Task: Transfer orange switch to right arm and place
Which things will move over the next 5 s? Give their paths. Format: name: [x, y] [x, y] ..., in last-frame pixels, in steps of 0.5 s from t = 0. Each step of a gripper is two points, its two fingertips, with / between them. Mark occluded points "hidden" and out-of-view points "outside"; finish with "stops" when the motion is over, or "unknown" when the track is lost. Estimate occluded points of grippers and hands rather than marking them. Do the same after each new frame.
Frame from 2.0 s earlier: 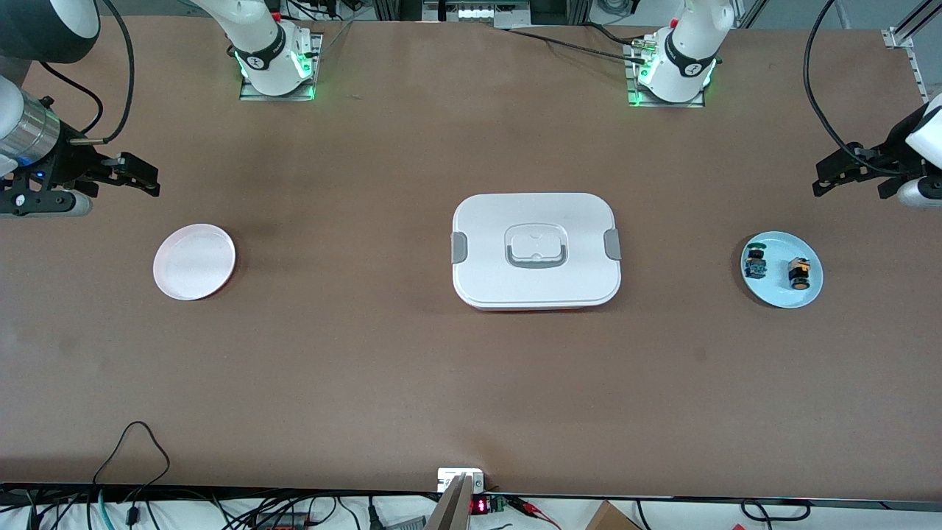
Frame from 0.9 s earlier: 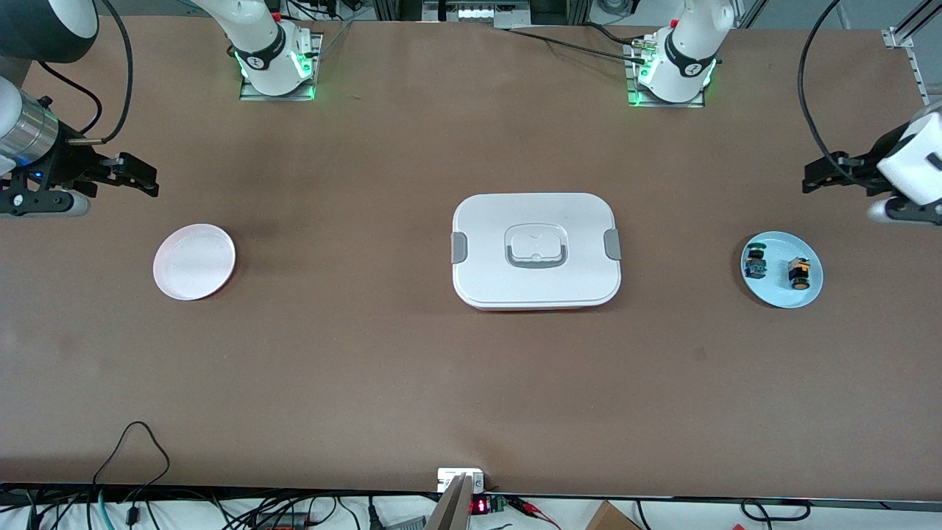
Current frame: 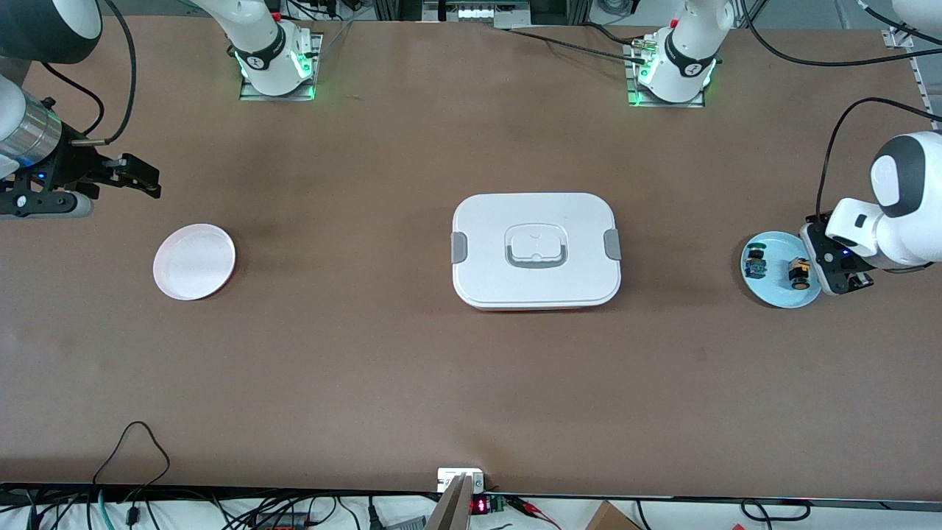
orange switch: [799, 274] [799, 274] [799, 274] [799, 274] [799, 274] [799, 274] [800, 275] [806, 281] [817, 276] [760, 259] [658, 235]
robot's left gripper: [803, 237]/[821, 278] [814, 249]/[821, 287] [810, 258]/[809, 293] [812, 258]/[811, 292] [804, 260]/[803, 294] [799, 262]/[799, 295] [798, 268]/[798, 293] [804, 275]/[806, 300] [820, 267]/[820, 297] [758, 239]/[756, 274] [664, 213]/[658, 254]
robot's right gripper: [92, 193]/[149, 193] [101, 194]/[158, 192] [111, 191]/[166, 189] [110, 192]/[165, 190] [103, 192]/[160, 193] [104, 191]/[159, 193] [97, 191]/[152, 194] [90, 192]/[147, 195] [90, 192]/[147, 194] [99, 194]/[153, 193] [164, 184]/[204, 177]

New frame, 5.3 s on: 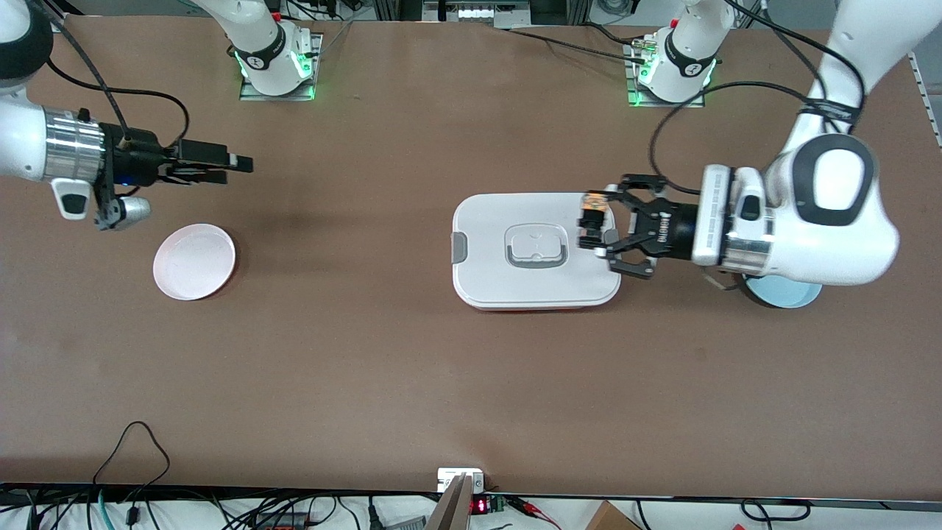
orange switch: [592, 219] [499, 220] [419, 202] [411, 200] [411, 200] [411, 200] [411, 200] [410, 206] stops
robot's left gripper: [587, 197]/[580, 240] [485, 197]/[483, 244] [408, 181]/[412, 226] [399, 178]/[404, 225] [399, 178]/[404, 225] [399, 179]/[404, 225] [399, 178]/[404, 225] [399, 186]/[405, 231] stops
robot's right gripper: [219, 178]/[244, 166] [279, 188]/[283, 170] [307, 196]/[299, 182] [346, 193]/[330, 184] [374, 187]/[357, 184] [391, 191]/[377, 189] [400, 200]/[388, 198] [417, 196]/[407, 194] [420, 198]/[411, 197] [419, 202]/[410, 202] [413, 208]/[408, 207]

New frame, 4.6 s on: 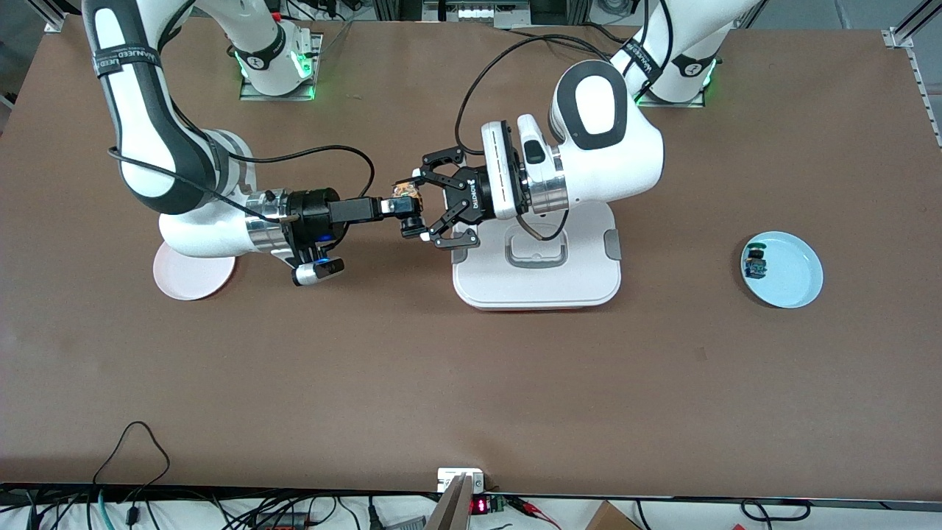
orange switch: [408, 209] [408, 209] [408, 209] [386, 207] [364, 206] [339, 201] [266, 197] hidden hidden hidden hidden
robot's left gripper: [396, 189]/[402, 233] [395, 188]/[402, 233] [396, 187]/[403, 234] [431, 215]/[445, 273] [567, 287]/[588, 347] [689, 304]/[715, 367] [730, 292]/[758, 356] [793, 244]/[844, 293] [826, 223]/[891, 249] [798, 198]/[861, 209] [802, 199]/[865, 202]
robot's right gripper: [419, 202]/[410, 202] [412, 207]/[408, 207] [411, 207]/[407, 206] [405, 215]/[400, 215] [378, 215]/[375, 214] [338, 197]/[341, 192] [264, 198]/[272, 189] [186, 223]/[195, 211] [157, 263]/[164, 249] [162, 269]/[168, 255] [176, 266]/[180, 252]

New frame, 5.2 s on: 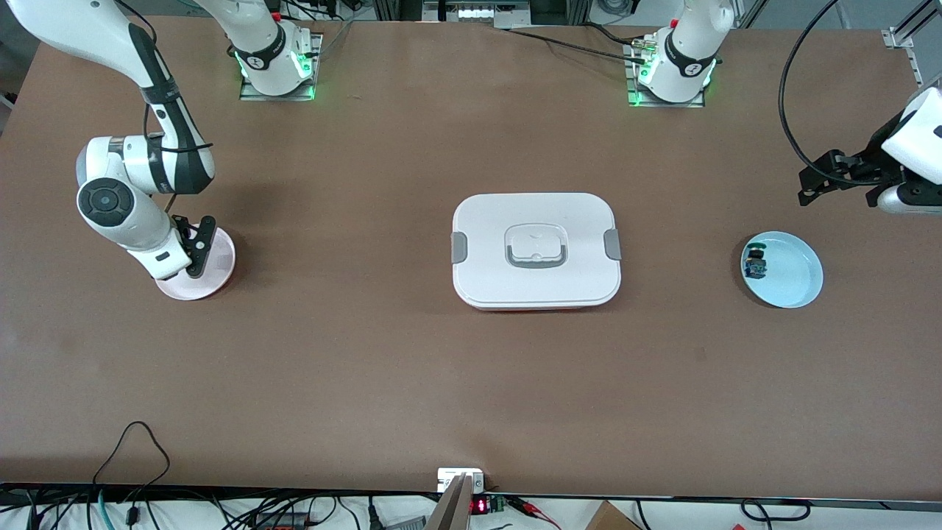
robot's left gripper: [802, 200]/[865, 202] [805, 201]/[869, 204] [810, 203]/[875, 207] [809, 201]/[874, 205] [808, 200]/[872, 205] [808, 199]/[873, 204] [821, 202]/[884, 205] stops
robot's right gripper: [176, 266]/[180, 252] [169, 270]/[173, 256] [174, 269]/[177, 256] [168, 275]/[176, 247] [164, 279]/[175, 243] [156, 276]/[179, 240] [143, 260]/[182, 235] [154, 220]/[201, 210] [83, 199]/[134, 194] [101, 202]/[159, 204] [94, 181]/[150, 183]

